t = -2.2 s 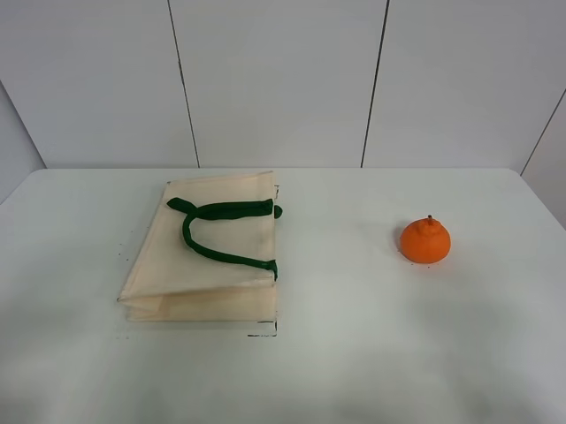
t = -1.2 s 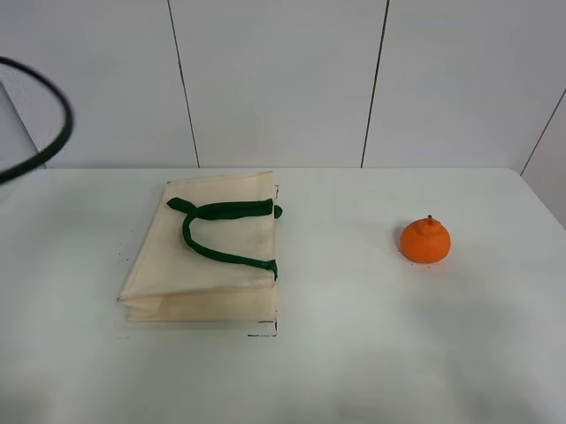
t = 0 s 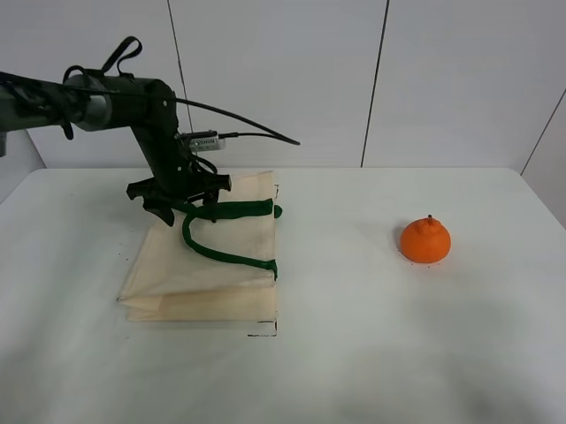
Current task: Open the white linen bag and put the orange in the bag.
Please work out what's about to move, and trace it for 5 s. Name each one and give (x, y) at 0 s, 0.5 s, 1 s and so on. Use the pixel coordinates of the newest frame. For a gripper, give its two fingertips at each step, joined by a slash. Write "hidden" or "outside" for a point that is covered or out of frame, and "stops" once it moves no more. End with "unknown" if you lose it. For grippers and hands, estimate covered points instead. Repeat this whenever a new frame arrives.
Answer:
white linen bag with green handles: (206, 250) (206, 250) (207, 250) (208, 245) (205, 221) (215, 206) (222, 209) stops
orange: (425, 240) (425, 240) (425, 240) (425, 240) (425, 240) (425, 240) (426, 239) (428, 238) (361, 172) (293, 134) (245, 191)
left gripper: (171, 225)/(214, 222) (176, 243)/(217, 240) (184, 241)/(206, 239) (185, 195)/(192, 194) (166, 67)/(173, 67) (156, 45)/(163, 45) (159, 50)/(166, 50) stops
right gripper: outside outside outside outside outside (460, 211)/(529, 208) (446, 221)/(498, 216) (424, 237)/(450, 228) (353, 173)/(380, 164) (284, 136)/(313, 126) (235, 192)/(262, 184)

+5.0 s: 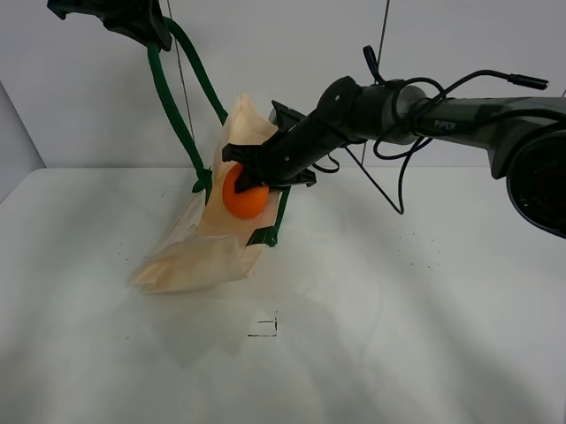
white linen bag with green handles: (219, 210) (223, 213) (225, 215) (225, 215) (225, 215) (225, 215) (225, 215) (225, 215) (226, 223) (226, 234) (226, 235)
orange: (245, 191) (227, 213) (213, 229) (213, 229) (213, 229) (213, 229) (213, 229) (213, 229) hidden hidden hidden
left gripper: (163, 50)/(170, 50) (165, 52)/(172, 52) (165, 53)/(172, 53) (165, 53)/(172, 53) (165, 53)/(172, 53) (165, 53)/(172, 53) (165, 53)/(172, 53) (165, 53)/(172, 53) (183, 102)/(203, 101) (206, 164)/(240, 162) (183, 175)/(222, 175)
right gripper: (235, 192)/(262, 184) (257, 187)/(309, 184) (349, 181)/(403, 174) (412, 187)/(472, 182) (440, 203)/(508, 199) (467, 218)/(543, 215) outside outside outside outside outside

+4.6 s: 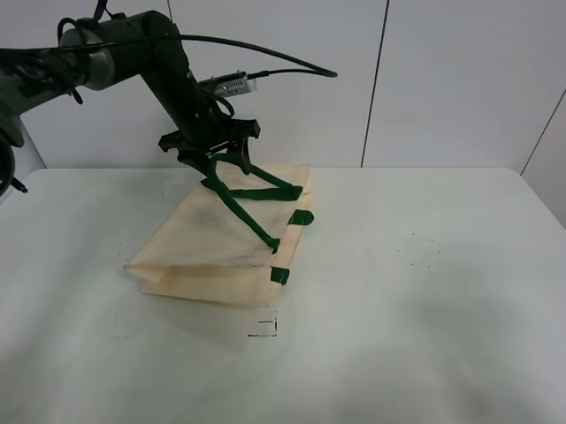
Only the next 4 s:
left gripper: (210, 177)/(248, 174) (177, 174)/(215, 175) (101, 177)/(141, 173) (77, 199)/(122, 195) (43, 254)/(76, 248) (0, 344)/(3, 337) outside outside outside

